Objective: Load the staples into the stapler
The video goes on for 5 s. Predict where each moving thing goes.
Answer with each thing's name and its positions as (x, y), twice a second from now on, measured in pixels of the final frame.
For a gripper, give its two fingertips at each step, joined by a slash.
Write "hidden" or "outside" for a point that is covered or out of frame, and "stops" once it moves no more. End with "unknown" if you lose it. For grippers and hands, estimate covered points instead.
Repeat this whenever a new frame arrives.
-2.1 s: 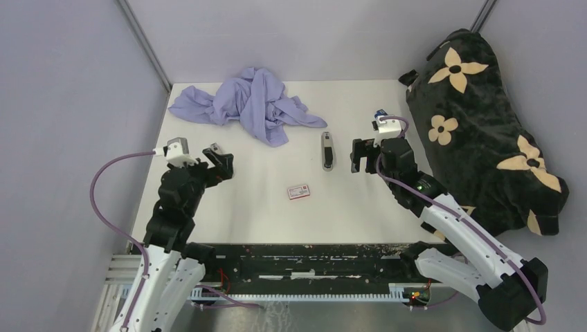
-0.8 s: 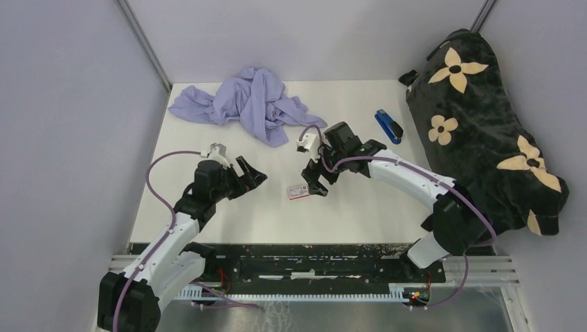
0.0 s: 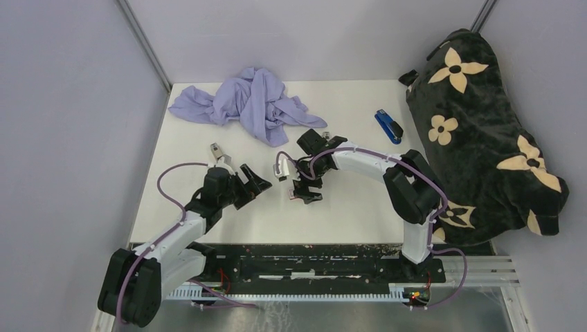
robot's left gripper: (255, 195)/(270, 184) (261, 196)/(273, 186) (264, 196)/(275, 187) (271, 194)/(280, 187) (280, 190)/(285, 186) (285, 192)/(288, 189) (287, 192)/(290, 190) (288, 193)/(290, 191) (287, 196)/(289, 194) (289, 195)/(290, 193) (277, 191)/(282, 184)

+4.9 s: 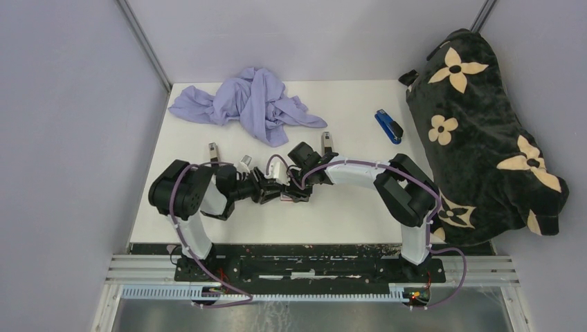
red and white staple box: (291, 194) (285, 190) (282, 189) (281, 189) stops
robot's left gripper: (282, 192)/(285, 187) (260, 189)/(270, 178) (251, 193)/(265, 181) (256, 195)/(272, 183) (261, 194)/(277, 180) (263, 192)/(277, 179) (267, 191)/(278, 179) (269, 188)/(277, 181) stops
robot's right gripper: (294, 201)/(295, 191) (288, 197)/(289, 187) (283, 198)/(287, 183) (291, 197)/(296, 183) (293, 197)/(297, 186) (292, 198)/(295, 189) (287, 198)/(292, 190) (286, 198)/(291, 190) (288, 201)/(293, 193) (299, 205)/(303, 197) (300, 208)/(308, 194)

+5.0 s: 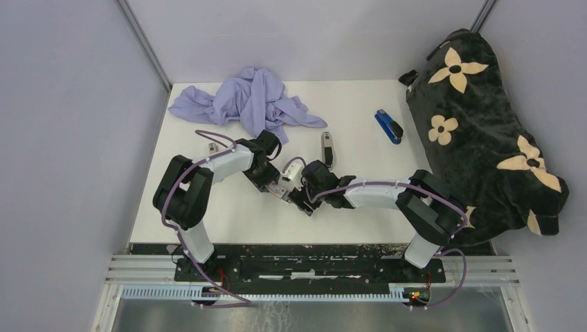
robot's left gripper: (266, 190)/(274, 183) (266, 190)/(275, 183) (266, 191)/(274, 183) (266, 190)/(274, 183) (267, 191)/(274, 184) (265, 191)/(272, 184) (259, 193)/(270, 182) (240, 175)/(258, 162) (206, 168)/(228, 156) (205, 169)/(223, 162) (216, 169)/(223, 166)
robot's right gripper: (299, 208)/(307, 194) (287, 203)/(295, 188) (283, 201)/(291, 188) (286, 202)/(291, 193) (290, 203)/(294, 196) (299, 208)/(303, 200) (304, 203)/(312, 192) (317, 192)/(331, 177) (323, 177)/(346, 163) (325, 175)/(349, 163) (327, 174)/(350, 162)

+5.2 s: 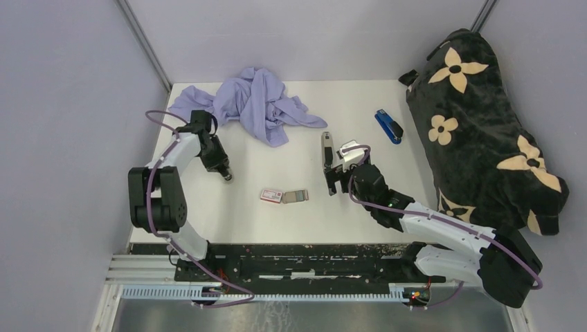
beige stapler: (221, 163) (244, 159) (267, 157) (277, 152) (280, 151) (278, 148) (280, 148) (281, 151) (280, 155) (284, 154) (286, 148)
robot's left gripper: (221, 170)/(227, 167) (242, 165)/(247, 160) (264, 165)/(268, 160) (274, 161)/(278, 156) (278, 163)/(282, 158) (278, 161)/(281, 157) (257, 149)/(260, 144) (245, 140)/(248, 135) (238, 154)/(239, 151) (231, 161)/(238, 151) (236, 154)/(243, 144)
robot's right gripper: (326, 175)/(350, 163) (310, 168)/(333, 156) (290, 170)/(311, 161) (286, 167)/(300, 162) (286, 164)/(292, 162) (290, 159)/(290, 159) (308, 157)/(308, 157) (317, 164)/(317, 164) (316, 148)/(316, 148) stops

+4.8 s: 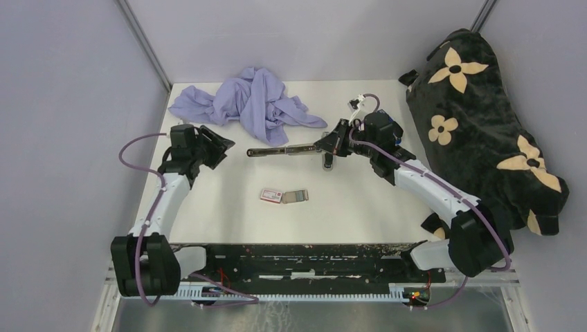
beige stapler: (288, 149) (282, 144) (282, 143) (283, 153) (279, 155) (279, 154) (278, 156) (276, 158) (269, 159) (262, 159) (261, 160)
robot's left gripper: (226, 154)/(233, 143) (248, 153)/(254, 145) (252, 153)/(259, 145) (248, 153)/(258, 139) (260, 160)/(269, 143) (264, 164)/(271, 147) (267, 160)/(269, 153) (267, 161)/(269, 154) (259, 165)/(260, 160) (252, 158)/(255, 154) (257, 160)/(261, 157)
robot's right gripper: (315, 144)/(315, 144) (313, 141)/(313, 141) (309, 138)/(309, 138) (301, 150)/(301, 150) (295, 152)/(295, 152) (293, 151)/(293, 151) (291, 153)/(291, 153) (290, 156)/(291, 156) (282, 169)/(293, 165) (288, 171)/(305, 165) (314, 157)/(337, 151)

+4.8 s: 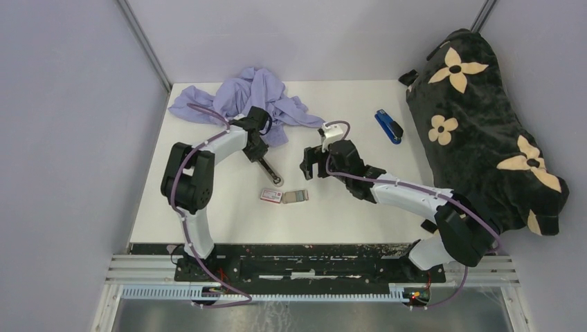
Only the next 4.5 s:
grey and black stapler: hidden (327, 151) (327, 151) (328, 152) (329, 153) (317, 156) (311, 154) (309, 154) (307, 155) (304, 156)
robot's left gripper: (256, 159)/(260, 156) (259, 162)/(263, 159) (255, 161)/(269, 153) (253, 157)/(270, 148) (269, 162)/(285, 156) (291, 164)/(303, 158) (301, 169)/(309, 165) (312, 168)/(313, 168) (314, 165)/(314, 165) (308, 170)/(309, 170)
robot's right gripper: (301, 165)/(322, 157) (319, 148)/(342, 143) (321, 153)/(340, 149) (325, 154)/(336, 151) (331, 158)/(338, 157) (319, 157)/(325, 157) (312, 156)/(318, 156) (310, 158)/(316, 158) (307, 157)/(319, 157) (308, 161)/(321, 161)

